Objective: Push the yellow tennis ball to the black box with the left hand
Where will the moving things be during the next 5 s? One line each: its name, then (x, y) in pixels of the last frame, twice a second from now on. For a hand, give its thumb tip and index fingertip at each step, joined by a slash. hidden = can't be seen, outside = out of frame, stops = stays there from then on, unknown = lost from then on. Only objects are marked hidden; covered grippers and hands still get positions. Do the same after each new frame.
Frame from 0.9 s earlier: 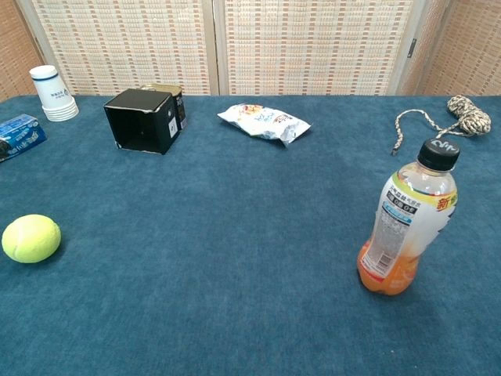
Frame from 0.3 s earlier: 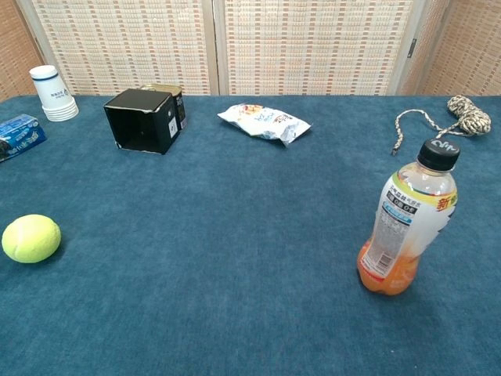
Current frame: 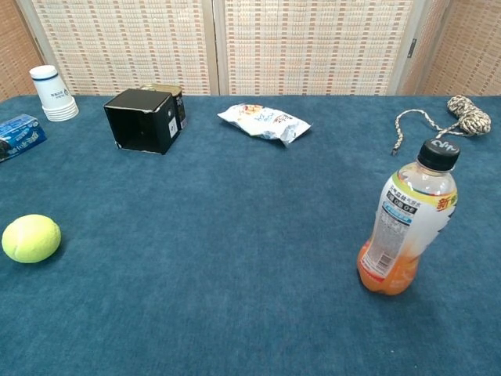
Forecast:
yellow tennis ball: (31, 239) (31, 239) (31, 239) (31, 239) (32, 239) (35, 236) (60, 217) (91, 193) (109, 170) (120, 157) (138, 147)
left robot hand: outside outside outside outside (32, 268)/(7, 275) (35, 264)/(10, 273) (55, 246)/(31, 256) (85, 220)/(61, 230) (114, 194)/(93, 201) (124, 168)/(104, 170) (144, 181)/(126, 179)

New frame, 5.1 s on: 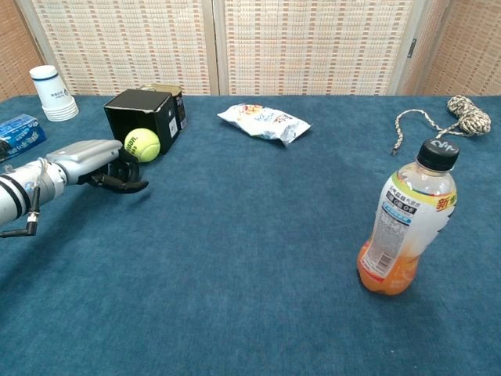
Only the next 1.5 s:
yellow tennis ball: (142, 145) (142, 128) stops
left robot hand: (148, 183)/(130, 181) (146, 172)/(123, 173) (140, 175)/(115, 175) (122, 171)/(124, 141)

